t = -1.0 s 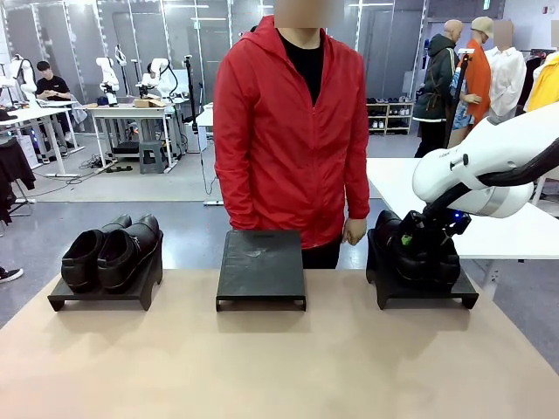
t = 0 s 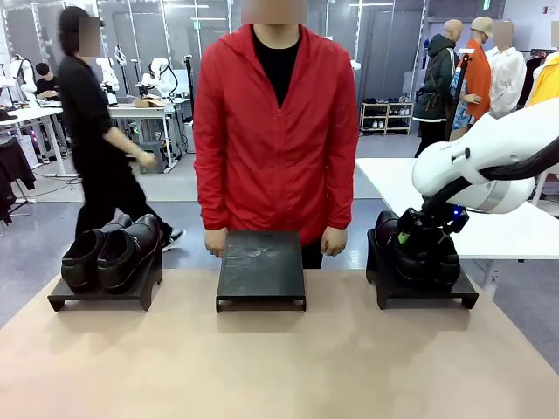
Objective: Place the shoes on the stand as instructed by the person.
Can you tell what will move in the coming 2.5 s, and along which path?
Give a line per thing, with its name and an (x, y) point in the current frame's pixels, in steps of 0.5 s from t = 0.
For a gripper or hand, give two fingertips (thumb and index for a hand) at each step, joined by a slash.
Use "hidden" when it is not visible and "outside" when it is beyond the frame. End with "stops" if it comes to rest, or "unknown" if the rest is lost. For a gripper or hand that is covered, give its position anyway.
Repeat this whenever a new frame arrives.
hand on the left: (222, 252)/(218, 257) (215, 255)/(211, 260) (208, 258)/(204, 263) (206, 260)/(202, 265) (212, 260)/(208, 265) (218, 259)/(215, 265)
hand on the right: (323, 251)/(328, 255) (317, 254)/(323, 259) (312, 257)/(317, 262) stops
robot's right gripper: (435, 242)/(402, 240) (452, 227)/(419, 218) (526, 264)/(512, 237) outside outside outside

